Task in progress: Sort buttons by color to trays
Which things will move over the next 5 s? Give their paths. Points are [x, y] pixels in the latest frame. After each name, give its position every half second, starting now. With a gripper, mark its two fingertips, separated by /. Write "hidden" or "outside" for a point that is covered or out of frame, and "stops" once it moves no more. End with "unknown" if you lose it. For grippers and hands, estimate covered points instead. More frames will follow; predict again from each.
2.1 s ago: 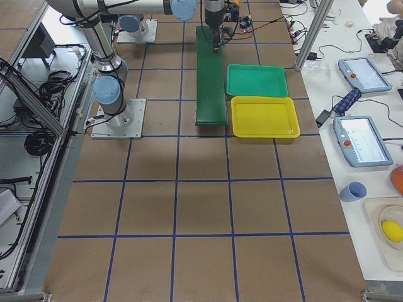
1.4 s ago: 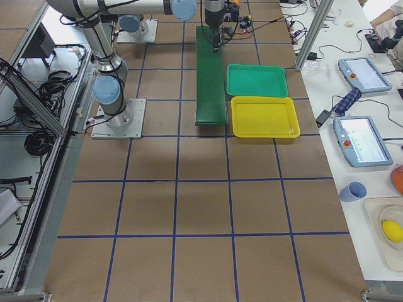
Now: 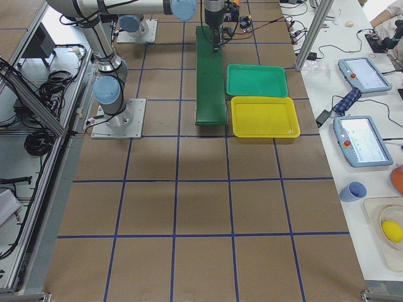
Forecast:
robot's left gripper: outside outside outside outside outside outside outside/[239, 5] [237, 0]/[238, 7] stops

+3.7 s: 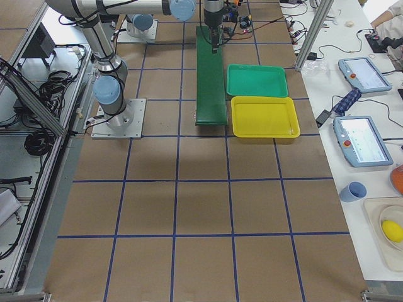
robot's left gripper: [236, 0]/[237, 7] [236, 1]/[237, 7] outside/[236, 6] [236, 2]/[236, 8] [235, 5]/[235, 11] [234, 4]/[234, 9] outside [223, 0]/[223, 6] [219, 14]/[217, 20] [214, 21]/[212, 27] [212, 23]/[210, 29]

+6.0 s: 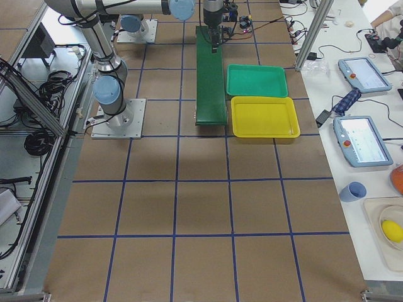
plain orange cylinder: hidden hidden hidden hidden [211, 37] [211, 38] [211, 40] [211, 42] [211, 43] [212, 45] [212, 47]
robot's left gripper: [212, 15]/[210, 22] outside/[218, 4] outside/[221, 1] [224, 2]/[223, 8] [224, 4]/[223, 11] [225, 3]/[223, 10] [225, 4]/[223, 10] [224, 4]/[223, 11] [223, 5]/[221, 12] [222, 7]/[220, 13] [222, 1]/[220, 7]

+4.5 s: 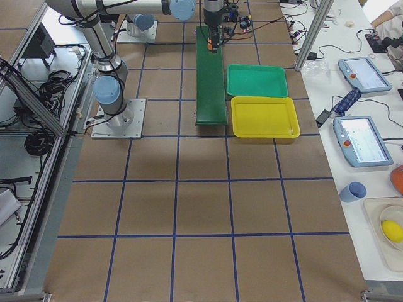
plain orange cylinder: [212, 45] [212, 47] [212, 49] [212, 50] [212, 52] [212, 54] [212, 55] [212, 57] [212, 59] [212, 60] [212, 62]
robot's left gripper: [222, 7]/[220, 13] [222, 1]/[220, 6] [216, 5]/[215, 11] [209, 17]/[208, 23] [208, 22]/[207, 28] [207, 23]/[206, 30] [208, 14]/[207, 22] [212, 2]/[212, 9] outside/[218, 4] [224, 5]/[224, 11] [228, 12]/[228, 18]

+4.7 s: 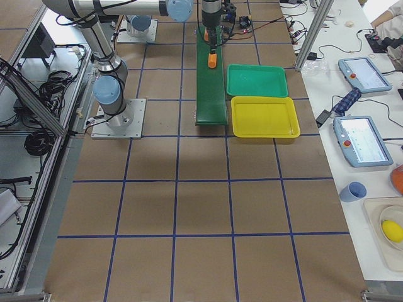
plain orange cylinder: [212, 61] [212, 63] [213, 64] [213, 66] [213, 68] [213, 71] [213, 73] [213, 75] [213, 77] [213, 79] [213, 81]
orange cylinder with white print: [208, 35] [208, 37] [208, 38] [208, 39] [208, 41] [208, 43] [208, 45] [208, 46] [209, 48] [209, 50] [209, 52]
green push button: hidden hidden hidden hidden hidden [210, 19] [210, 23] [210, 26] [210, 29] [210, 31] [210, 32]
robot's left gripper: [226, 8]/[227, 14] [228, 14]/[228, 20] [227, 18]/[228, 22] [228, 17]/[228, 20] [226, 11]/[226, 14] [212, 20]/[211, 23] [209, 24]/[208, 27] [210, 25]/[210, 28] [213, 17]/[213, 24] [225, 2]/[227, 9] [229, 4]/[232, 10]
robot's right gripper: [211, 41]/[213, 53] [212, 39]/[215, 52] [216, 38]/[219, 51] [225, 36]/[228, 49] [228, 36]/[231, 49] [227, 35]/[230, 49] [226, 36]/[229, 49] stops

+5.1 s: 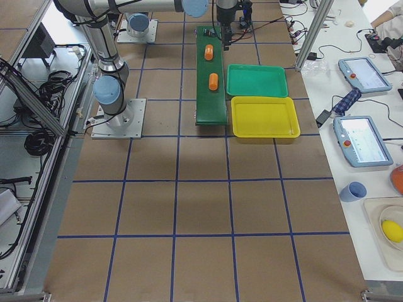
plain orange cylinder: [213, 82] [213, 84] [213, 87] [213, 90] [214, 92] [214, 94] [214, 96] [214, 99] [214, 101] [215, 104] [215, 106]
orange cylinder with white print: [209, 52] [209, 55] [209, 57] [209, 59] [209, 61] [209, 63] [209, 65] [209, 67] [209, 69] [210, 71] [210, 72]
green push button: [210, 33] [210, 35] [210, 36] [210, 38] [210, 40] [210, 42] [210, 43] [210, 45] [210, 47] [210, 49] [210, 50]
robot's left gripper: [230, 6]/[233, 12] [234, 13]/[237, 19] [236, 16]/[238, 21] [238, 16]/[240, 21] [238, 18]/[240, 22] [239, 19]/[240, 21] [236, 15]/[237, 17] [224, 17]/[224, 19] [210, 17]/[210, 20] [205, 21]/[205, 24] [205, 22]/[204, 25]

